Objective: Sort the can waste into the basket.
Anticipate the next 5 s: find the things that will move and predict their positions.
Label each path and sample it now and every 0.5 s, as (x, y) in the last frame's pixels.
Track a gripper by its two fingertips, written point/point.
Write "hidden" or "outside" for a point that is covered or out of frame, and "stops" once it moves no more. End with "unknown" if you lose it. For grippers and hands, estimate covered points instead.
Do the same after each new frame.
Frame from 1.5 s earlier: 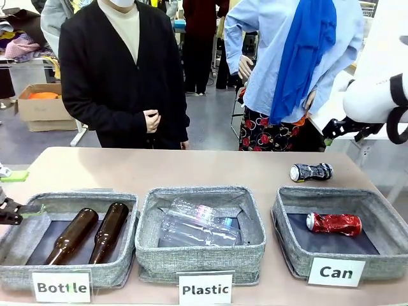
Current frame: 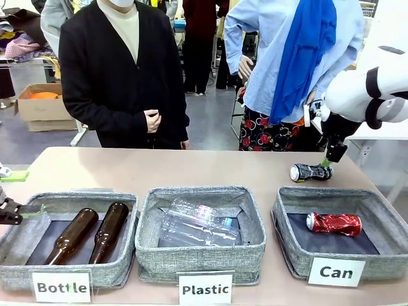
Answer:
crushed black can: (312, 172) (312, 172) (312, 172) (312, 172) (312, 172) (313, 171) (315, 169) (316, 164) (323, 147) (339, 162) (356, 184)
robot's right gripper: (320, 148)/(323, 165) (312, 151)/(322, 169) (310, 160)/(320, 178) (305, 168)/(315, 184) (306, 171)/(314, 186) (307, 176)/(313, 185) (309, 181)/(310, 182) (312, 177)/(312, 177) (317, 159)/(317, 159) (334, 178)/(334, 178) (349, 202)/(349, 202)

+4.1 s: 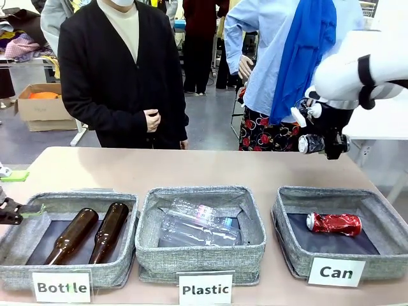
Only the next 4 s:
crushed black can: (324, 143) (342, 166) (357, 184) (357, 186) (339, 227) (330, 244) stops
robot's right gripper: (320, 158)/(320, 158) (339, 185)/(339, 185) (349, 202)/(349, 202) (343, 190)/(358, 209) (343, 195)/(356, 211) (341, 191)/(359, 212) (312, 177)/(314, 185) (302, 154)/(301, 144) (295, 161)/(294, 150)

